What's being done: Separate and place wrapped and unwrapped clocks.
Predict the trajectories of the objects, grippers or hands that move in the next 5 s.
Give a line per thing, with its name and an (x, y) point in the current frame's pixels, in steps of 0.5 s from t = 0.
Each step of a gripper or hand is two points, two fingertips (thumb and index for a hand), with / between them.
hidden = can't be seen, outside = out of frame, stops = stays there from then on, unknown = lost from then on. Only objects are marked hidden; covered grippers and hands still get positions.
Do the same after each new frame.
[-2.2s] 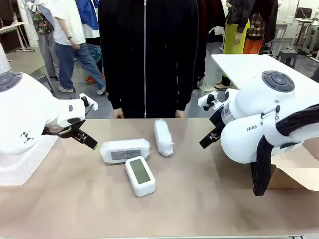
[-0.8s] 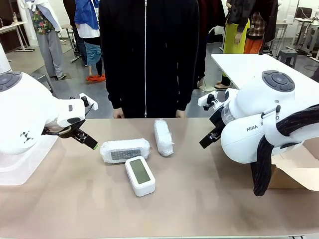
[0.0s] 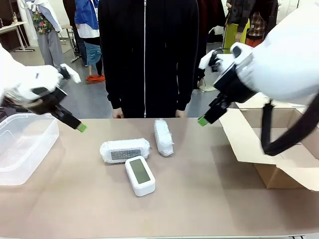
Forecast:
hand on the left: (123, 118)/(118, 119) (122, 118)/(118, 119) (122, 118)/(118, 119) (121, 117)/(116, 119) (115, 107)/(111, 110) (122, 101)/(111, 113) (134, 107)/(117, 124) (135, 105)/(117, 121) (133, 103)/(116, 119) (130, 102)/(114, 119) (129, 102)/(114, 119)
hand on the right: (176, 118)/(180, 120) (176, 118)/(180, 120) (176, 118)/(180, 120) (176, 118)/(180, 120) (177, 117)/(181, 119) (181, 117)/(185, 118) (185, 117)/(189, 118) (186, 117)/(189, 119) (183, 117)/(186, 119) (178, 117)/(182, 119) (177, 117)/(181, 119)
robot's left gripper: (80, 127)/(67, 116) (43, 110)/(38, 96) (47, 111)/(42, 97) (50, 115)/(45, 100) stops
robot's right gripper: (214, 107)/(204, 123) (228, 100)/(222, 117) (233, 95)/(229, 113) (234, 95)/(230, 113) (235, 95)/(231, 113) (235, 95)/(232, 113) (235, 95)/(232, 113) (235, 95)/(232, 113) (235, 95)/(232, 113) (235, 95)/(232, 113) (199, 98)/(192, 116)

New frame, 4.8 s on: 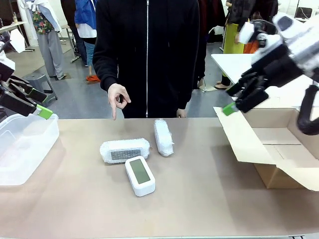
robot's right gripper: (228, 95)/(223, 113) (149, 113)/(136, 131) (131, 123)/(117, 139) (129, 124)/(116, 141) (125, 138)/(119, 155) (126, 137)/(122, 153) (129, 136)/(125, 150) (128, 144)/(124, 158) (127, 147)/(124, 159) stops

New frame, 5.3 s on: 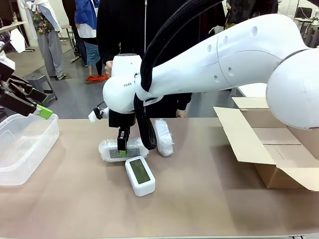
bubble-wrapped digital clock: (124, 150) (119, 120) (117, 103) (118, 103) (118, 103) (121, 98) (174, 90) (248, 91) (274, 119) (277, 131) (274, 141)
hand on the left: (115, 74)/(110, 78) outside outside outside outside (123, 118)/(118, 119) stops
robot's right gripper: (125, 146)/(123, 154) (118, 115)/(115, 123) (123, 100)/(118, 109) (121, 101)/(116, 110) (120, 101)/(116, 110) (120, 101)/(116, 110) (177, 62)/(168, 67) (254, 87)/(239, 88) (281, 115)/(265, 115) (282, 129)/(267, 129) (286, 132)/(263, 132)

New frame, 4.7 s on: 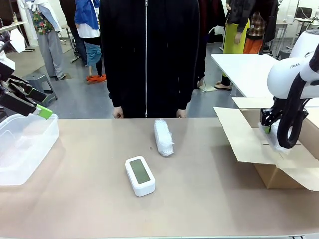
bubble-wrapped digital clock: (277, 135) (272, 145) (262, 146) stops
robot's right gripper: (283, 132)/(268, 132) (284, 133)/(265, 133) (287, 127)/(262, 127) (302, 98)/(274, 99) (307, 85)/(275, 83) (302, 80)/(269, 80) (307, 78)/(274, 77) (307, 78)/(274, 78) (293, 77)/(262, 77) (219, 75)/(199, 82) (213, 96)/(204, 111)

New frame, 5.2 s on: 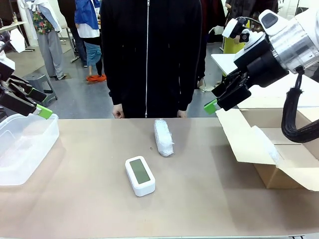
hand on the left: (123, 117)/(119, 118) (133, 113)/(125, 120) (142, 108)/(132, 121) (144, 108)/(133, 123) (143, 106)/(132, 122) (141, 106)/(131, 121) stops
hand on the right: (178, 117)/(181, 119) (181, 117)/(184, 118) (183, 116)/(187, 118) (186, 116)/(188, 118) (185, 116)/(188, 118) (181, 117)/(185, 118) (179, 117)/(183, 119) stops
robot's left gripper: (49, 115)/(44, 100) (49, 115)/(44, 100) (49, 115)/(44, 100) (49, 115)/(44, 100) (49, 115)/(44, 100) (49, 115)/(44, 100) (76, 120)/(64, 110) (132, 144)/(110, 143) (145, 156)/(122, 156) (148, 156)/(124, 159) (159, 160)/(133, 169)

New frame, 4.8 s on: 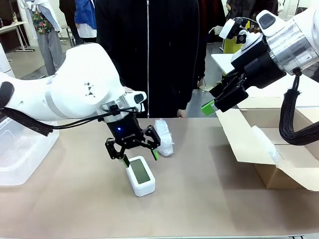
unwrapped white digital clock: (140, 176) (140, 176) (140, 176) (140, 176) (140, 176) (140, 176) (141, 176) (141, 175) (139, 167) (126, 145) (101, 121)
hand on the left: (140, 106)/(132, 121) (140, 106)/(132, 121) (141, 106)/(132, 121) (141, 106)/(132, 121) outside outside outside outside outside outside (123, 118)/(118, 119)
robot's left gripper: (156, 157)/(130, 164) (160, 161)/(134, 173) (151, 167)/(127, 178) (149, 166)/(124, 175) (150, 167)/(126, 175) (151, 169)/(127, 177) (151, 171)/(130, 178) (145, 175)/(134, 179) (149, 168)/(129, 174) (135, 137)/(112, 144) (117, 115)/(89, 121)

